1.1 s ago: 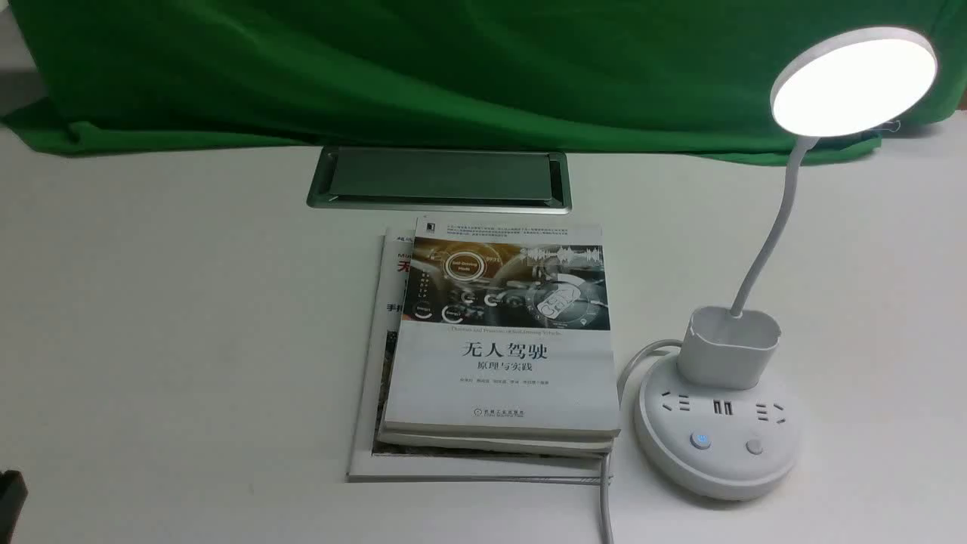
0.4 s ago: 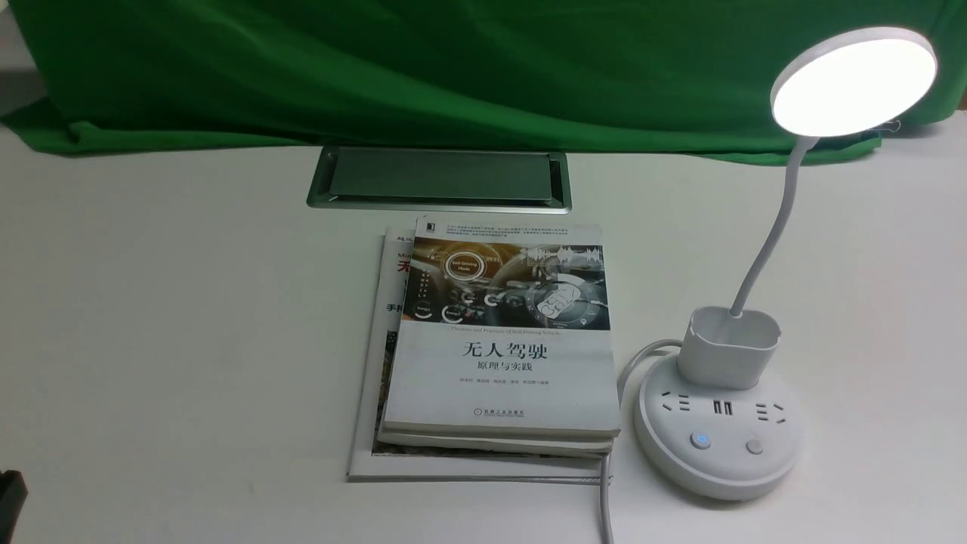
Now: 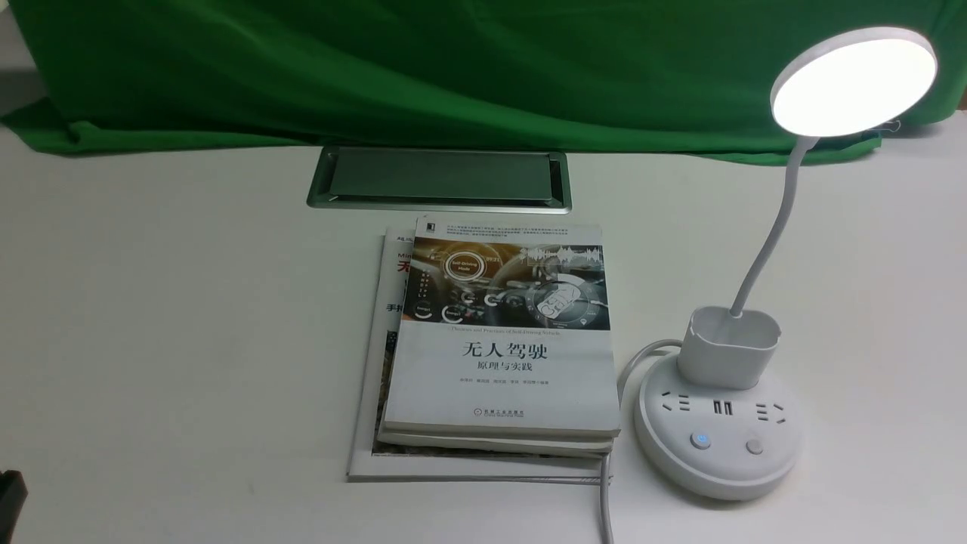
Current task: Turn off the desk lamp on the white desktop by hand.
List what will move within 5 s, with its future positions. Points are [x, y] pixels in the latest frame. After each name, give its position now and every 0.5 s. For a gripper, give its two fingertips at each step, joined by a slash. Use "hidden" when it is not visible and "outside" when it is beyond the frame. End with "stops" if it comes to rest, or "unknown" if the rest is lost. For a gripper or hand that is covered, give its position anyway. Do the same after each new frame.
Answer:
robot's right gripper: outside outside outside [949, 485]/[954, 484] [764, 452]/[768, 451] [746, 447]/[749, 447] [750, 420]/[754, 420] [745, 442]/[749, 441] [797, 421]/[801, 420] [921, 430]/[926, 428] outside

